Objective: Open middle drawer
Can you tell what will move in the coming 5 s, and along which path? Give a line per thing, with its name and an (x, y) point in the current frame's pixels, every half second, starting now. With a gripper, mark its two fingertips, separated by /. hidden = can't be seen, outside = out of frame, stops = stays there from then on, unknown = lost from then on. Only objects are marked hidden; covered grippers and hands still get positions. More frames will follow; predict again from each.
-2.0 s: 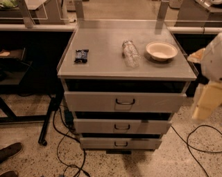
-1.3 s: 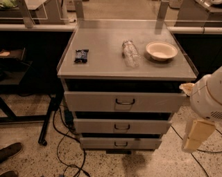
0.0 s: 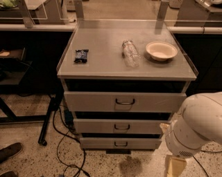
robot gripper: (161, 125)/(170, 176) (158, 128)/(168, 176) (147, 133)/(155, 176) (138, 134)/(144, 176) (136, 134)/(140, 176) (133, 134)/(134, 176) (128, 131)/(126, 175) (126, 131)/(124, 174) (120, 129)/(117, 169) (115, 127)/(112, 166) (115, 128)/(111, 165)

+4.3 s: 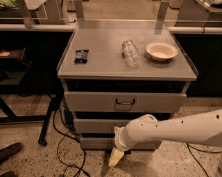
gray drawer with dark handle: (122, 125) (122, 125) (122, 125) (122, 125) (122, 125) (122, 125) (122, 126) (122, 128) (122, 131) (122, 134) (122, 136)
robot gripper: (115, 127)/(111, 166) (115, 127)/(111, 165) (115, 128)/(111, 165) (118, 127)/(114, 160) (120, 126)/(116, 159) (119, 126)/(116, 160) (119, 127)/(116, 162) (119, 131)/(117, 166) (120, 136)/(119, 170) (121, 141)/(123, 173) (123, 147)/(126, 176)

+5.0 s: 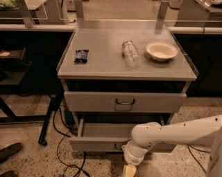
robot gripper: (123, 147)/(126, 176) (123, 145)/(125, 176) (123, 143)/(126, 176) (124, 145)/(126, 176) (125, 149)/(127, 176) (130, 154)/(132, 176) (136, 161)/(139, 176) (140, 166)/(142, 176) (144, 171)/(146, 176) (129, 161)/(132, 176) (119, 155)/(122, 176)

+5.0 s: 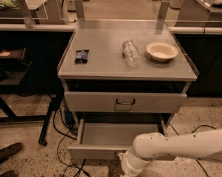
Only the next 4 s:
gray drawer with dark handle: (122, 140) (122, 140) (122, 140) (122, 140) (122, 140) (122, 140) (122, 141) (123, 143) (123, 145)
robot gripper: (119, 155)/(122, 176) (115, 152)/(117, 176) (122, 153)/(124, 176) (121, 154)/(123, 176) (119, 154)/(121, 176) (119, 155)/(122, 176) (123, 155)/(126, 176) (127, 159)/(130, 176) (130, 164)/(134, 176)

